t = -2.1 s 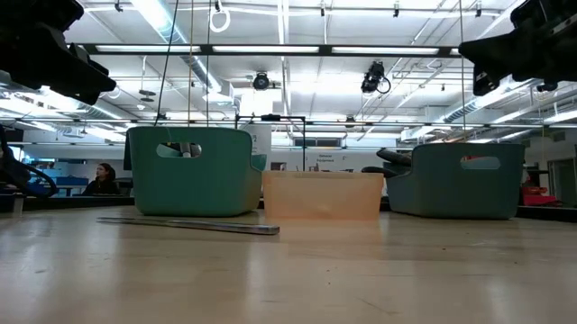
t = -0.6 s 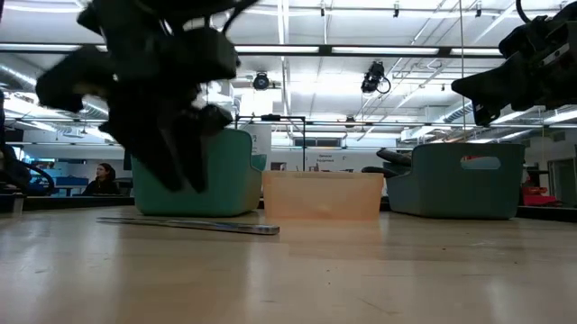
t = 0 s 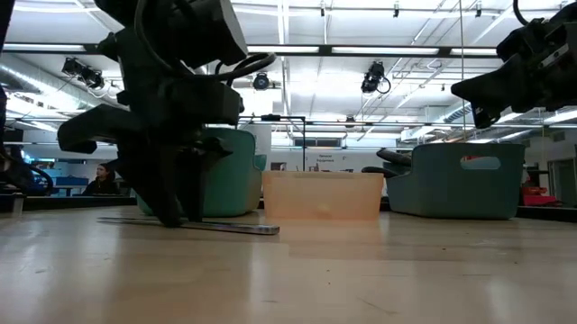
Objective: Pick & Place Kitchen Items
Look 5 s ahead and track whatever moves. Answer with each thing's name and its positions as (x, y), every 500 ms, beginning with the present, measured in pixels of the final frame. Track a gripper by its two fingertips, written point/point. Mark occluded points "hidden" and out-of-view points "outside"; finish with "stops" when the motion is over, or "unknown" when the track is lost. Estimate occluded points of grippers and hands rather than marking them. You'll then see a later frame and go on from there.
silver table knife: (189, 226) (189, 226) (195, 223) (225, 215) (216, 231) (220, 234) (220, 234) (220, 234) (220, 234) (219, 234) (215, 233)
robot's left gripper: (198, 221)/(176, 226) (201, 222)/(182, 226) (186, 225)/(179, 225) (218, 204)/(212, 203) (220, 242)/(217, 242) (267, 222)/(265, 223) (255, 119)/(254, 119) (162, 75)/(162, 74) (149, 73)/(149, 72) (150, 68)/(149, 68) (149, 68)/(148, 67)
robot's right gripper: (453, 88)/(453, 89) (453, 90)/(452, 91) (452, 91)/(452, 92) (451, 97)/(451, 97) (450, 100)/(449, 100) (450, 69)/(450, 69) (435, 35)/(434, 35) (356, 41)/(356, 42) (294, 131)/(302, 149) (287, 215)/(304, 216) (318, 246)/(328, 239)

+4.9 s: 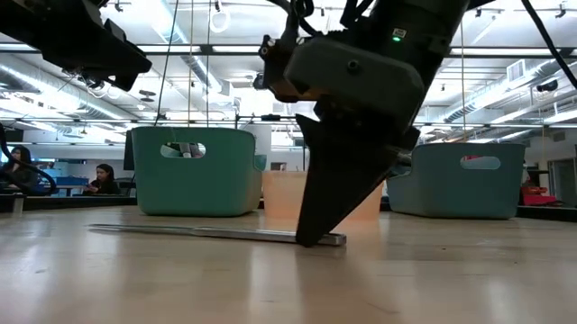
silver table knife: (216, 233) (210, 232) (216, 232) (217, 232) (210, 231) (208, 230) (208, 229) (208, 229) (202, 227) (195, 225) (188, 223)
robot's left gripper: (149, 68)/(148, 67) (142, 66)/(140, 65) (139, 65)/(137, 64) (137, 138)/(128, 136) (140, 211)/(100, 218) (154, 229)/(121, 244) (136, 241)/(123, 246) (133, 246)/(119, 248) (130, 246)/(115, 247) (127, 247)/(111, 246) (120, 248)/(102, 247)
robot's right gripper: (305, 241)/(319, 235) (337, 251)/(338, 246) (346, 256)/(346, 253) (342, 255)/(342, 252) (333, 271)/(334, 268) (332, 274)/(333, 270) (332, 274)/(333, 271) (330, 273)/(330, 269) (307, 238)/(308, 235) (306, 262)/(309, 253) (303, 261)/(304, 258)

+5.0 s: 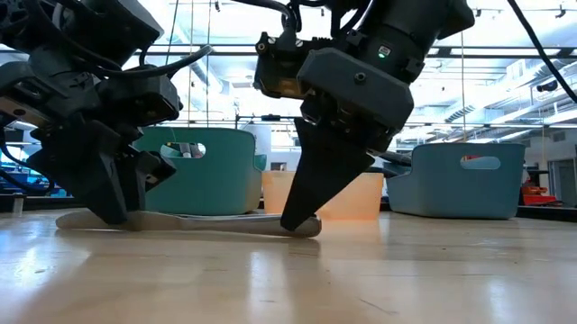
silver table knife: (188, 223) (193, 222) (192, 222) (193, 222) (240, 125) (286, 28) hidden hidden hidden (431, 12) (373, 35)
robot's left gripper: (120, 248)/(102, 247) (123, 248)/(105, 247) (138, 157)/(121, 152) outside (99, 32)/(98, 31) (99, 32)/(99, 32) (97, 7)/(97, 7) (93, 15)/(93, 15) (101, 22)/(101, 22) (103, 24)/(103, 23) (105, 24)/(104, 23)
robot's right gripper: (303, 261)/(304, 258) (311, 268)/(311, 267) (316, 272)/(315, 270) (312, 270)/(312, 269) (294, 244)/(294, 244) (309, 72)/(308, 75) outside outside (458, 15)/(456, 17) (448, 37)/(447, 40) (394, 45)/(394, 46)

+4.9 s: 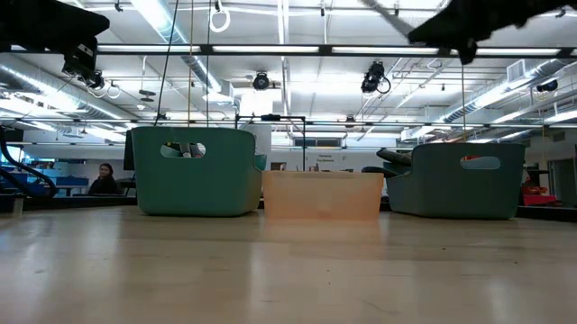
silver table knife: (386, 14) (320, 116) (310, 165) (314, 186) (315, 191) (317, 196) hidden hidden hidden hidden hidden
robot's left gripper: (105, 23)/(104, 23) (105, 23)/(104, 23) (105, 21)/(104, 21) (105, 20)/(104, 20) (105, 21)/(103, 19) (105, 21)/(103, 20) (105, 21)/(103, 20) outside outside outside outside
robot's right gripper: (410, 37)/(410, 39) (346, 109)/(348, 110) (333, 162)/(335, 163) (331, 185)/(333, 186) (338, 191)/(340, 192) (344, 213)/(347, 213) (323, 197)/(328, 198) (299, 159)/(302, 161) (332, 18)/(331, 19) outside outside

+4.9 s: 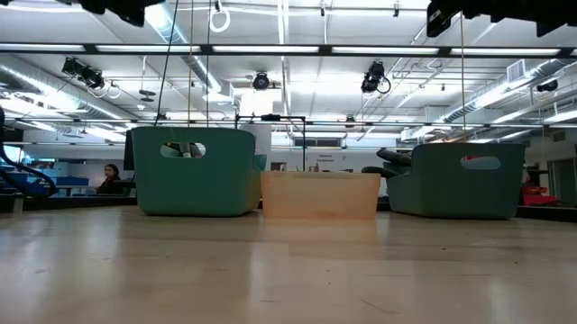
robot's left gripper: outside outside (137, 20)/(137, 20) (143, 47)/(143, 47) (141, 56)/(141, 56) (148, 56)/(146, 54) stops
robot's right gripper: outside outside (466, 18)/(466, 18) (453, 60)/(452, 61) (451, 66)/(451, 67) (448, 68)/(447, 69) stops

